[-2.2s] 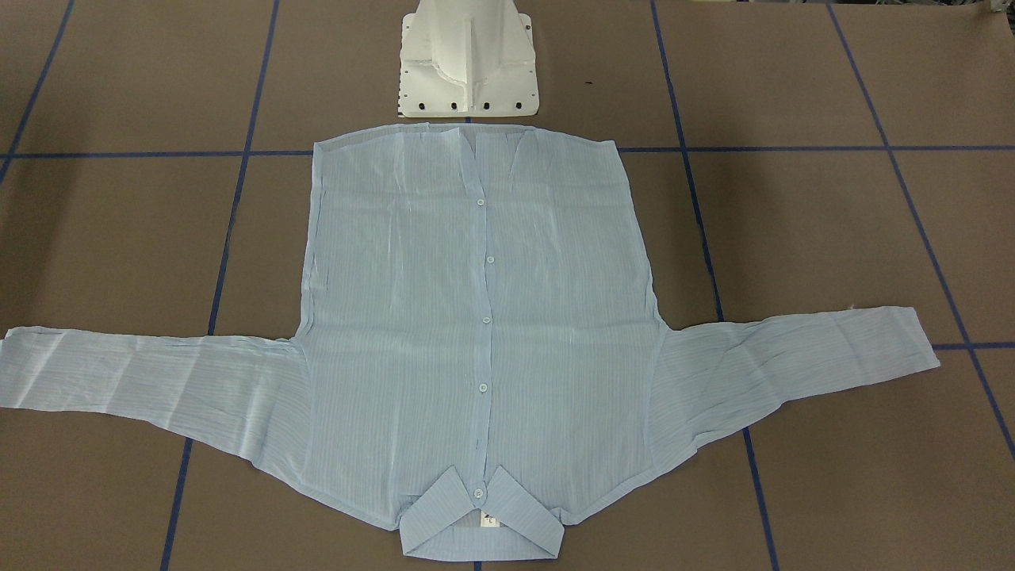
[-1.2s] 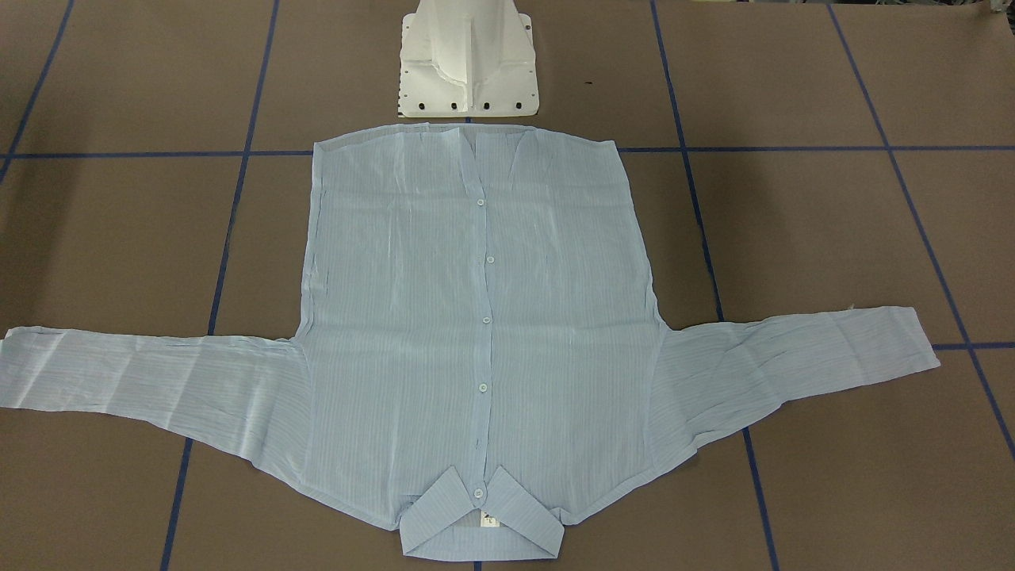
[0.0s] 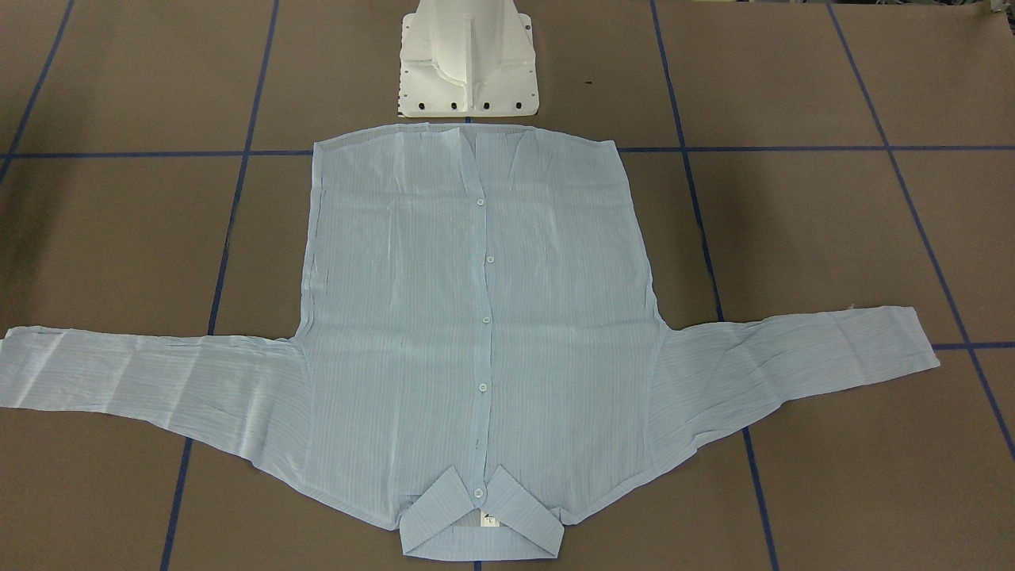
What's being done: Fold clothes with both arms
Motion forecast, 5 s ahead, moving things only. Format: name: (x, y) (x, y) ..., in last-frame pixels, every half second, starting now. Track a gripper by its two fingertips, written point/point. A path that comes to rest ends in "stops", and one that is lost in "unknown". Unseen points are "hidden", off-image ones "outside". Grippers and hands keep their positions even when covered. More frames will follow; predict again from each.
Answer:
light blue button-up shirt: (474, 341) (474, 341) (474, 341) (474, 341) (474, 341) (474, 341) (474, 341) (474, 341) (479, 341) (495, 341) (511, 341)
robot's right gripper: outside outside (25, 342)/outside (25, 341)/outside (18, 347)/outside (11, 351)/outside (18, 350)/outside (14, 353)/(7, 354) (7, 358)/(6, 358) (89, 357)/(88, 358) (288, 332)/(288, 333)

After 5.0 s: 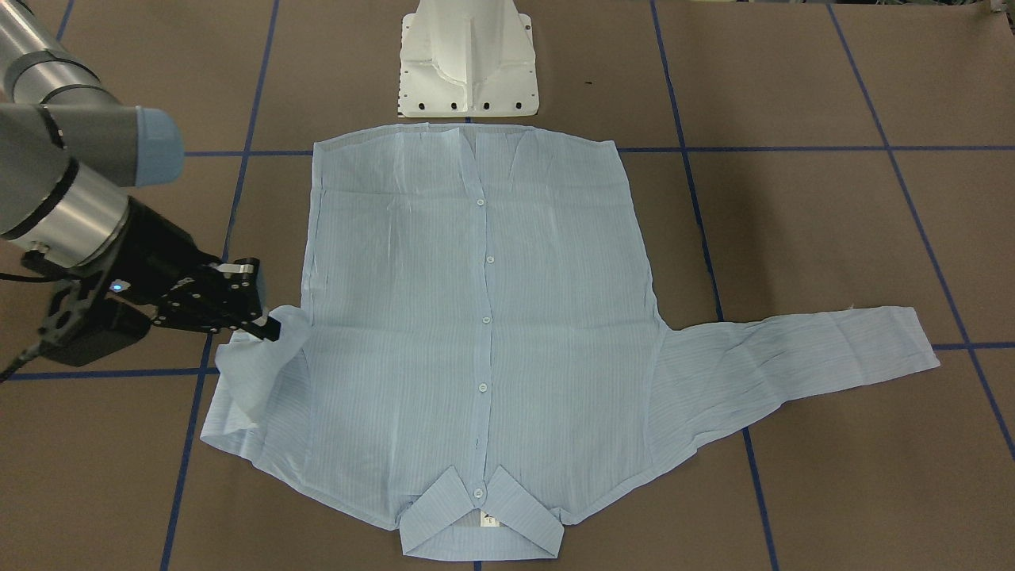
robot's left gripper: outside outside outside outside outside outside/(1003, 298) (989, 310)/(936, 313) (978, 320)/(932, 327) (937, 322)/(898, 326) (928, 322)/(892, 326) (927, 322)/(892, 326)
robot's right gripper: (274, 335)/(274, 335) (433, 315)/(432, 315) (509, 338)/(508, 338) (557, 355)/(555, 356) (620, 342)/(579, 358) (619, 317)/(556, 335) (547, 306)/(480, 316) (448, 297)/(379, 307) (422, 295)/(352, 306) stops

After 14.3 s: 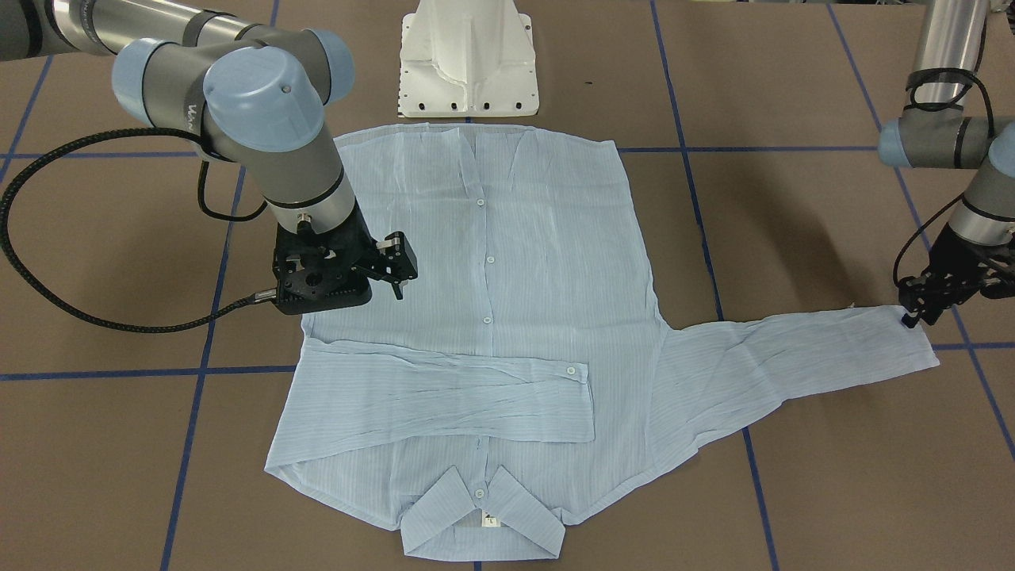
robot's left gripper: (927, 324)/(911, 327) (941, 319)/(902, 325) (941, 319)/(901, 325) (940, 318)/(900, 324) (940, 317)/(900, 323) (938, 317)/(899, 323) (936, 318)/(900, 323) (925, 321)/(907, 324) (916, 323)/(914, 323) (906, 319)/(905, 319) (860, 319)/(860, 319)
robot's right gripper: (397, 295)/(329, 305) (395, 295)/(327, 306) (395, 295)/(327, 306) (394, 295)/(326, 306) (390, 293)/(322, 303) (389, 291)/(321, 302) (388, 291)/(319, 302) (385, 292)/(317, 302) (382, 293)/(314, 304) (359, 294)/(290, 306) (271, 298)/(201, 310)

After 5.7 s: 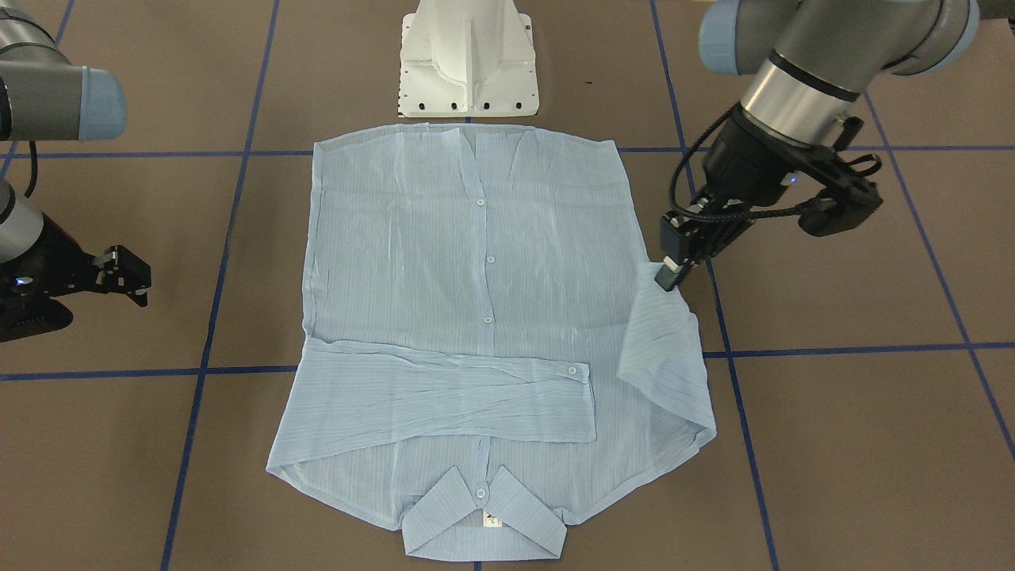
robot's left gripper: (666, 288)/(666, 288) (561, 270)/(560, 270) (470, 290)/(470, 291) (385, 286)/(365, 292) (404, 276)/(356, 284) (464, 268)/(416, 270) (553, 238)/(504, 234) (602, 203)/(553, 195) (600, 195)/(551, 185) stops
robot's right gripper: (144, 302)/(69, 318) (126, 301)/(50, 319) (125, 302)/(49, 319) (130, 303)/(55, 321) (133, 302)/(58, 319) (191, 283)/(123, 296) (263, 224)/(204, 234) (330, 188)/(277, 193) (338, 169)/(288, 173) (338, 159)/(288, 162) (338, 157)/(300, 159)

